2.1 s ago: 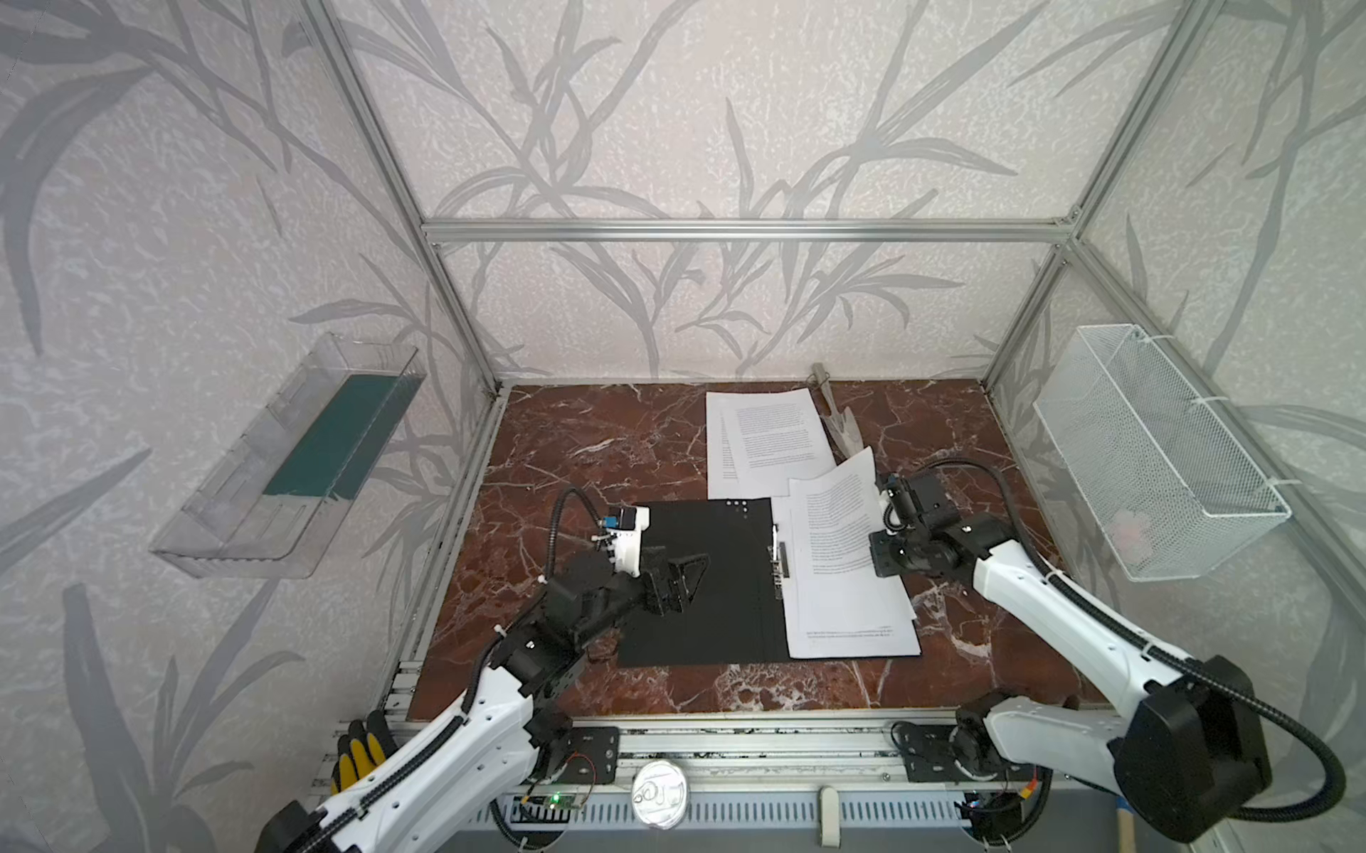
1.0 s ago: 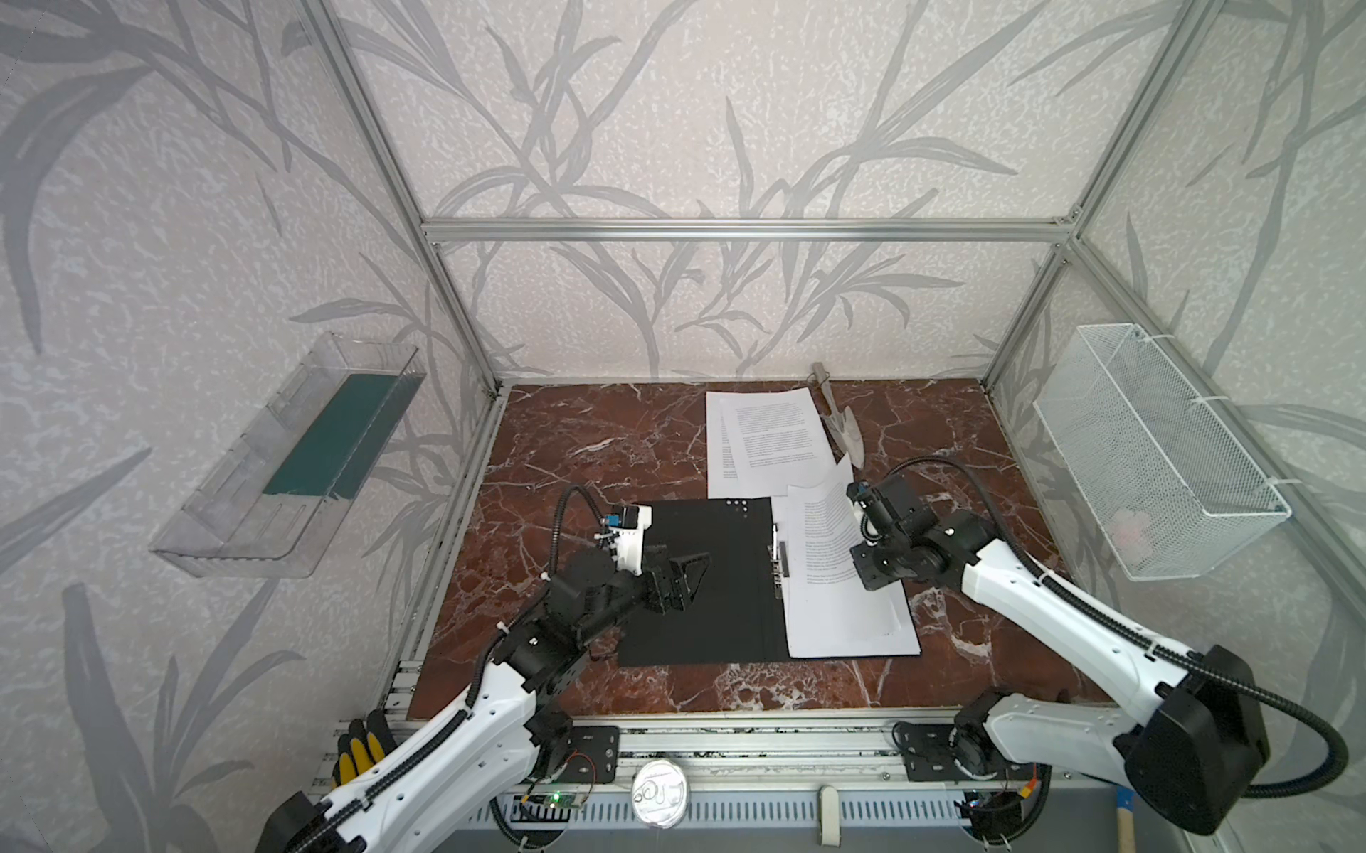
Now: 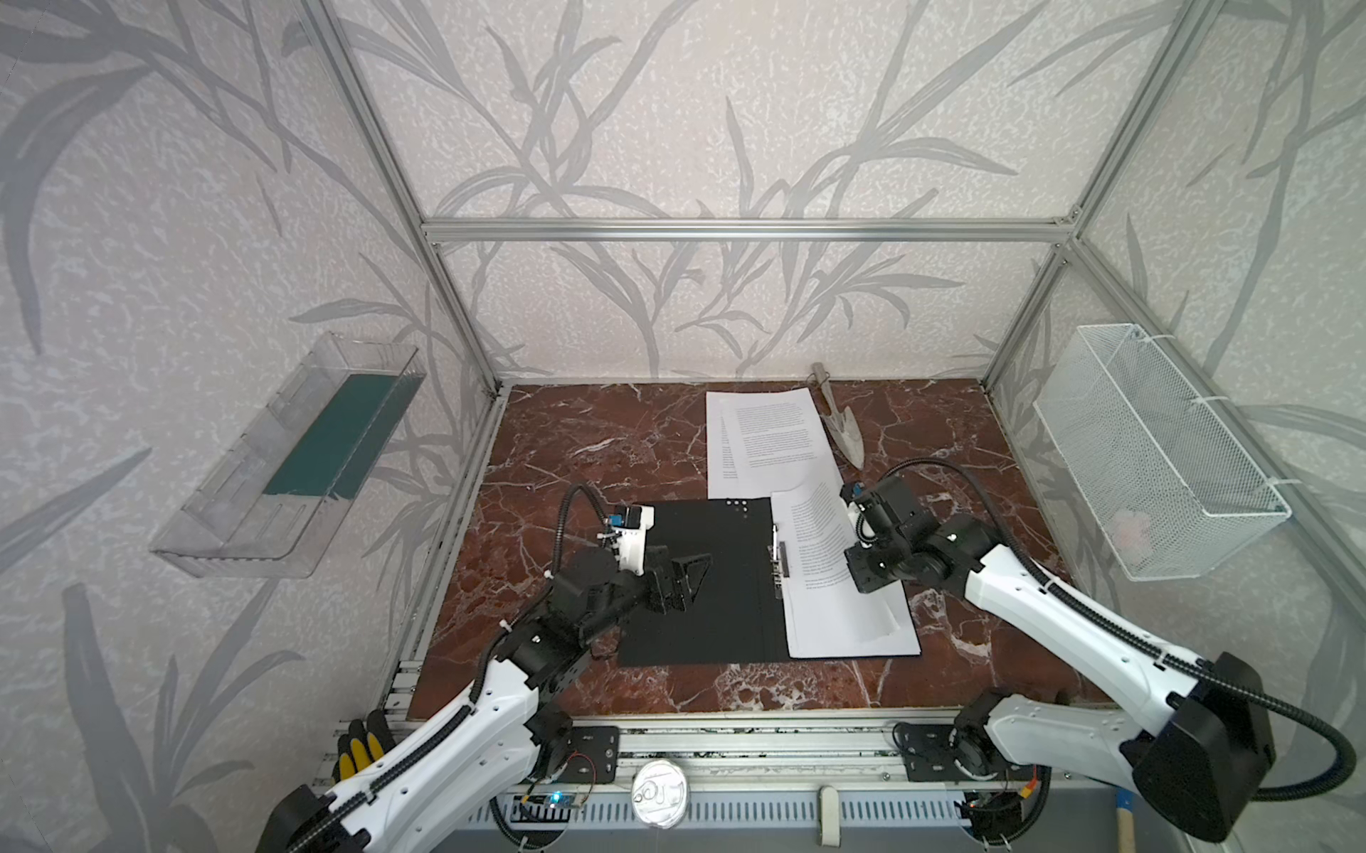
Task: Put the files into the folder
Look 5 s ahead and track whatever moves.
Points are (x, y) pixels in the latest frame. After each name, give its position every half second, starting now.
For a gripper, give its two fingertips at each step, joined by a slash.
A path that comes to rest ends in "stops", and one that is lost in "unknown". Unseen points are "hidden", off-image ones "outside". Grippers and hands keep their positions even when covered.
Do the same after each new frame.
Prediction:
left gripper: (711, 554)/(694, 593) (711, 554)/(694, 593) (713, 554)/(696, 593) (716, 556)/(698, 595) (718, 558)/(699, 596) (730, 542)/(710, 580) (747, 514)/(728, 552) (752, 453)/(735, 466) (758, 456)/(730, 469) (770, 450)/(744, 467) (779, 437)/(760, 451)
right gripper: (843, 550)/(845, 557) (843, 550)/(845, 557) (843, 552)/(845, 559) (842, 551)/(847, 568) (841, 549)/(849, 576) (832, 551)/(846, 587) (817, 557)/(841, 599) stops

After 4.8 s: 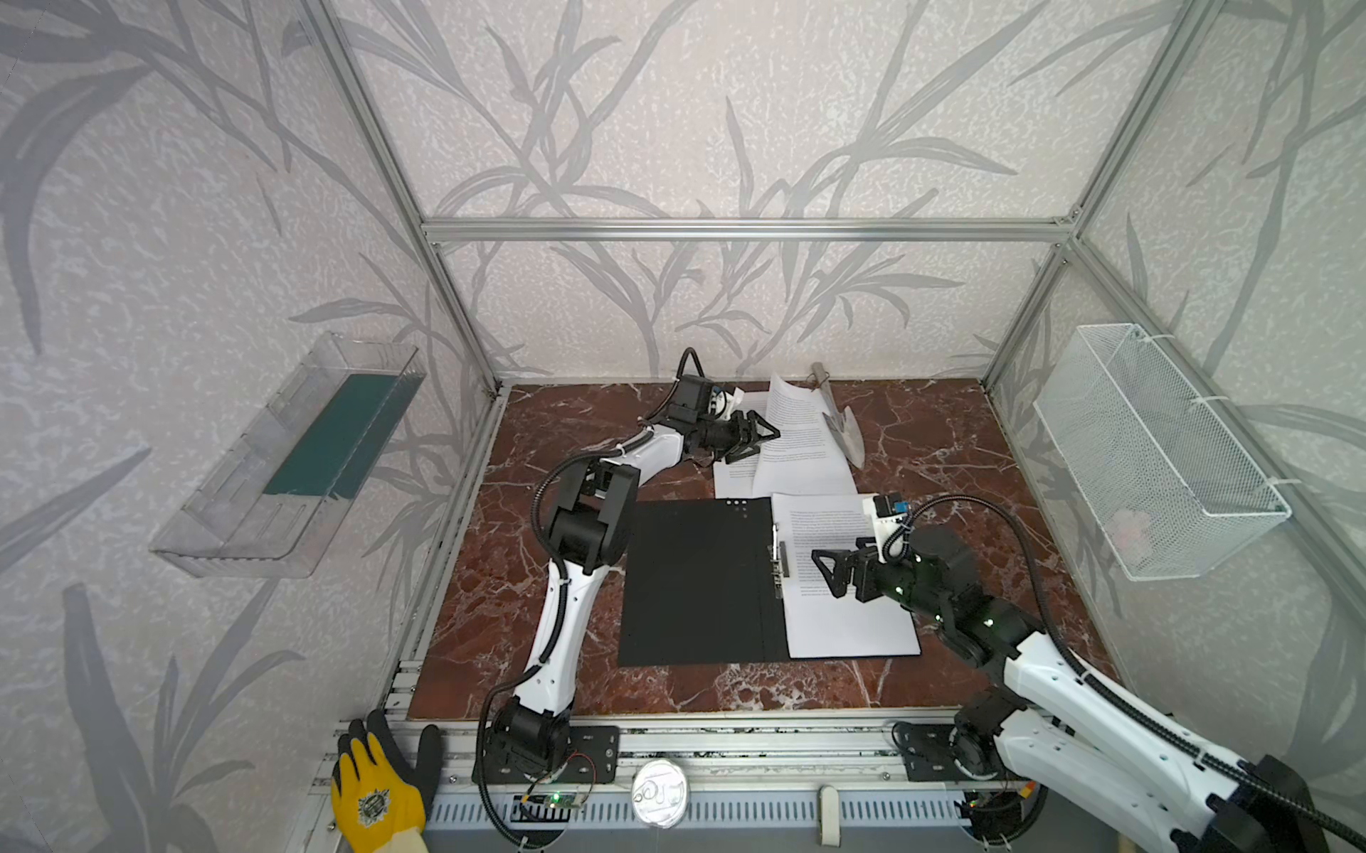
printed white paper sheet: (794, 439) (794, 439) (794, 439) (793, 440) (786, 434) (773, 411) (811, 422) (802, 478) (768, 521) (758, 537) (758, 539)
left gripper: (781, 433)/(760, 450) (775, 443)/(761, 452) (768, 451)/(761, 455) (760, 453)/(758, 457) (753, 444)/(751, 448) (753, 408)/(751, 412) (794, 437)/(792, 441) (765, 501)/(762, 505) (722, 543)/(720, 549) (710, 559)/(708, 564) (712, 562)/(710, 567)
right gripper: (811, 552)/(837, 595) (809, 555)/(834, 597) (807, 557)/(832, 599) (807, 557)/(832, 599) (808, 556)/(833, 598) (815, 550)/(841, 593) (836, 532)/(862, 578) (851, 514)/(877, 561) (824, 534)/(852, 574) (793, 544)/(821, 572) (775, 532)/(803, 554)

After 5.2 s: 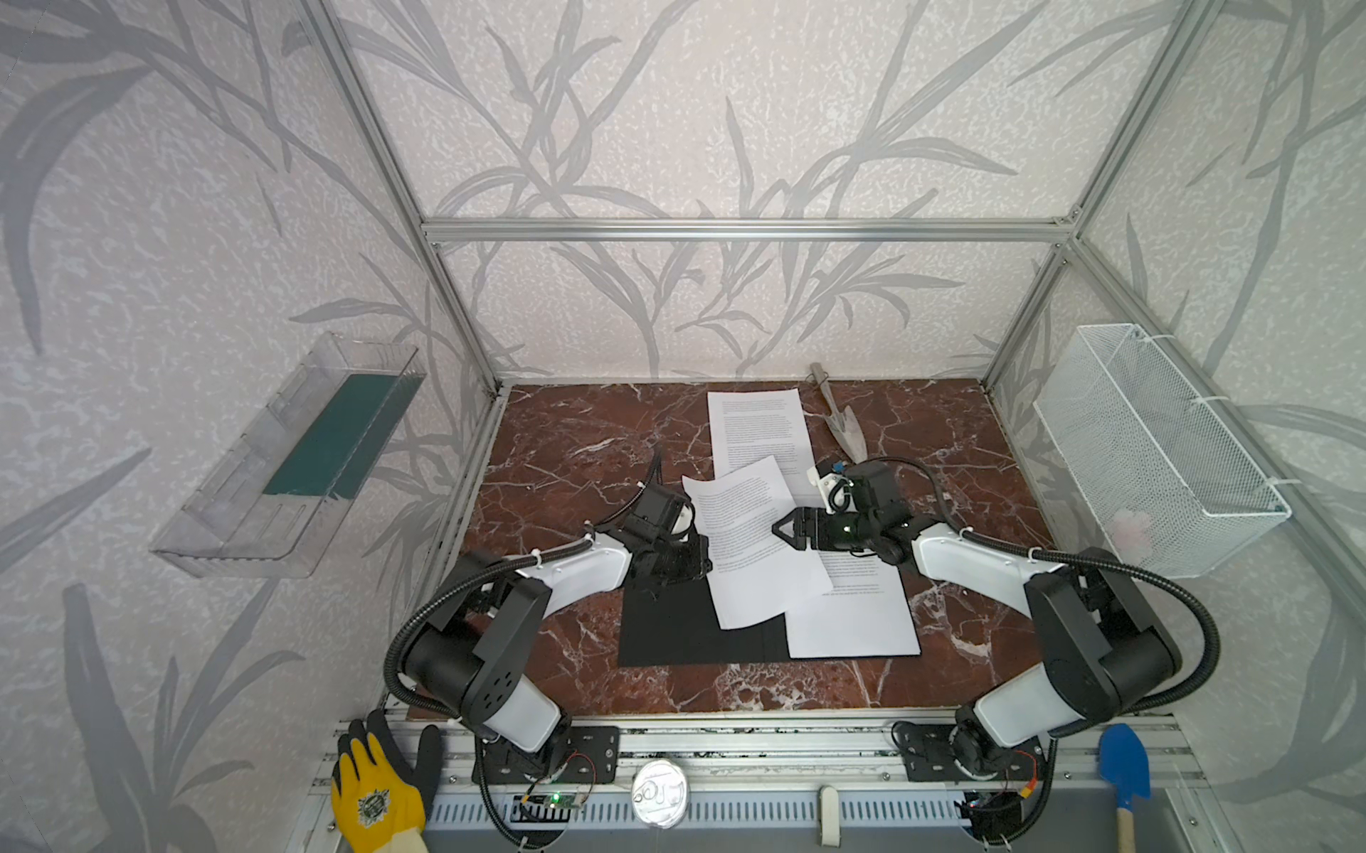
printed white paper sheet: (758, 540) (758, 541) (758, 542) (758, 534) (800, 543) (841, 558) stops
left gripper: (713, 563)/(711, 567) (715, 563)/(712, 567) (715, 563)/(713, 567) (715, 557)/(713, 563) (718, 546)/(707, 572) (722, 538)/(703, 583) stops
right gripper: (771, 527)/(798, 548) (772, 530)/(800, 551) (776, 533)/(802, 552) (783, 527)/(798, 540) (829, 527)/(835, 535) (869, 531)/(871, 537) (870, 537)/(873, 543) (867, 547)/(869, 554) (863, 552)/(865, 558) (858, 554)/(862, 561) (850, 551)/(861, 576)

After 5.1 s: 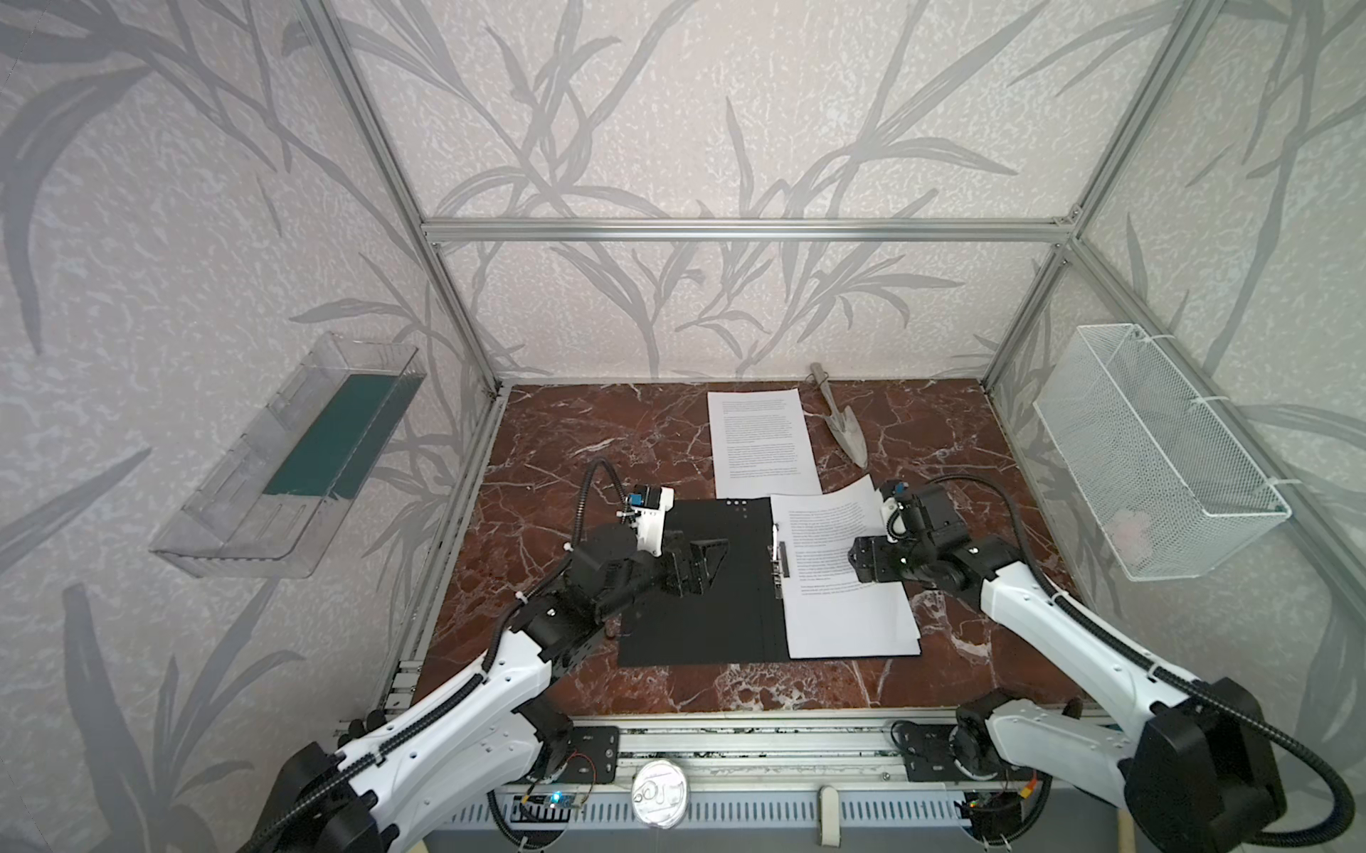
printed white paper sheet: (762, 444) (762, 444) (762, 444) (762, 444) (762, 443) (762, 441) (762, 440) (758, 433) (753, 424) (811, 458) (810, 505)
left gripper: (728, 540)/(709, 582) (726, 542)/(709, 580) (733, 508)/(727, 540) (737, 468)/(724, 487) (735, 455)/(715, 466) (737, 451)/(719, 462) (738, 448)/(723, 457) (742, 426)/(733, 434) (747, 399)/(745, 405) (811, 441)/(809, 448) (793, 508)/(791, 514)
right gripper: (847, 550)/(860, 580) (832, 540)/(850, 576) (804, 515)/(820, 546) (782, 488)/(796, 510) (775, 478)/(789, 494) (769, 474)/(785, 490) (763, 470)/(780, 485) (791, 453)/(807, 475) (828, 433)/(843, 463) (853, 460)/(868, 495) (853, 479)/(870, 514)

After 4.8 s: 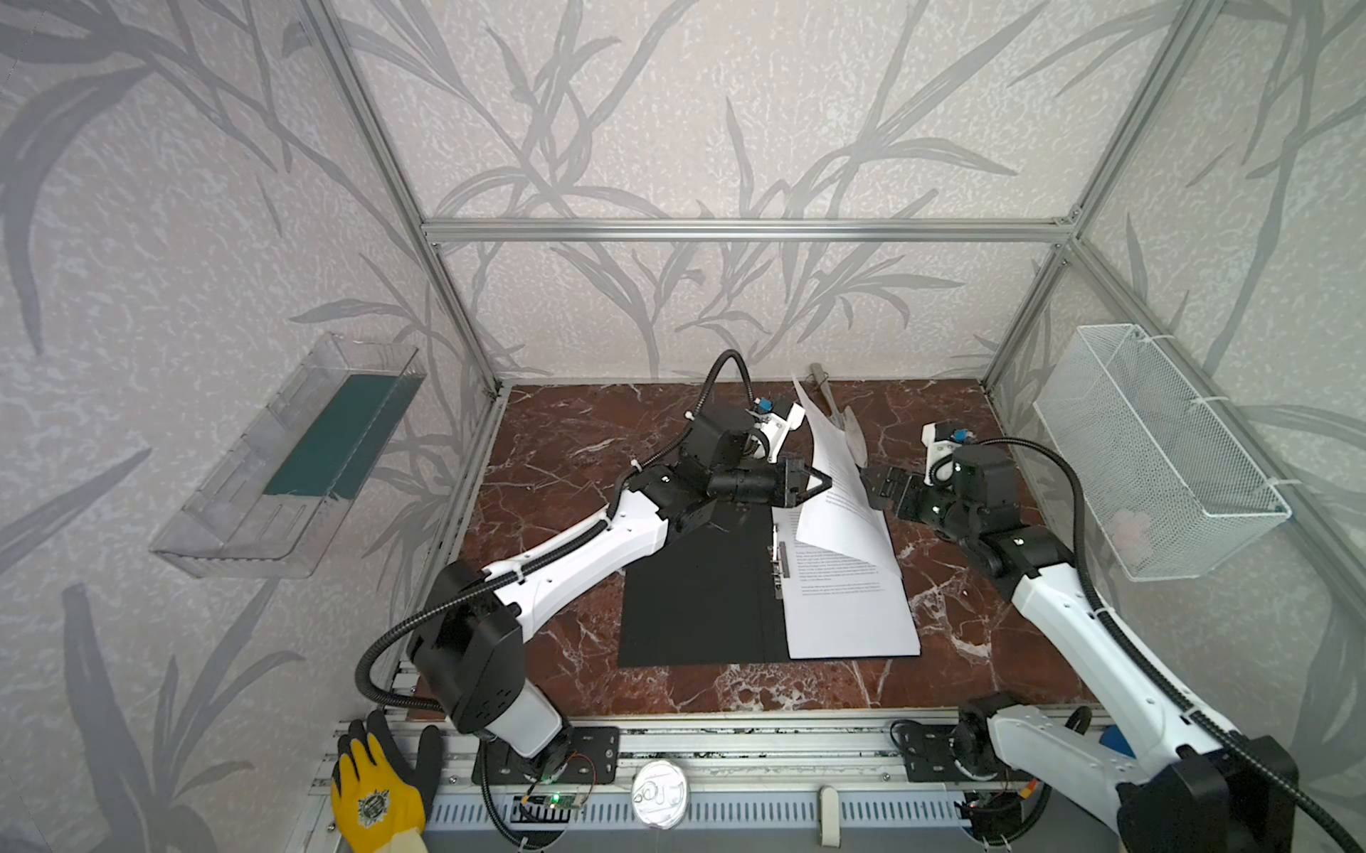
printed white paper sheet: (834, 486) (773, 533) (769, 542) (765, 549) (764, 550) (764, 550) (764, 550) (764, 550) (786, 531) (816, 556) (836, 564)
left gripper: (832, 480)/(830, 486) (734, 550)/(732, 554) (730, 565)/(728, 569) (726, 574)/(724, 579) (724, 576)/(721, 580) (724, 576)/(721, 580) (724, 576)/(721, 580) (725, 572)/(721, 580) (733, 551)/(715, 580) (729, 554)/(708, 592) (735, 561)/(714, 600)
right gripper: (858, 469)/(873, 508) (845, 493)/(867, 525) (816, 525)/(839, 551) (793, 546)/(818, 569) (785, 548)/(813, 571) (785, 552)/(812, 572) (789, 554)/(804, 567) (791, 553)/(797, 560) (806, 534)/(808, 540) (841, 534)/(843, 540) (854, 536)/(856, 543)

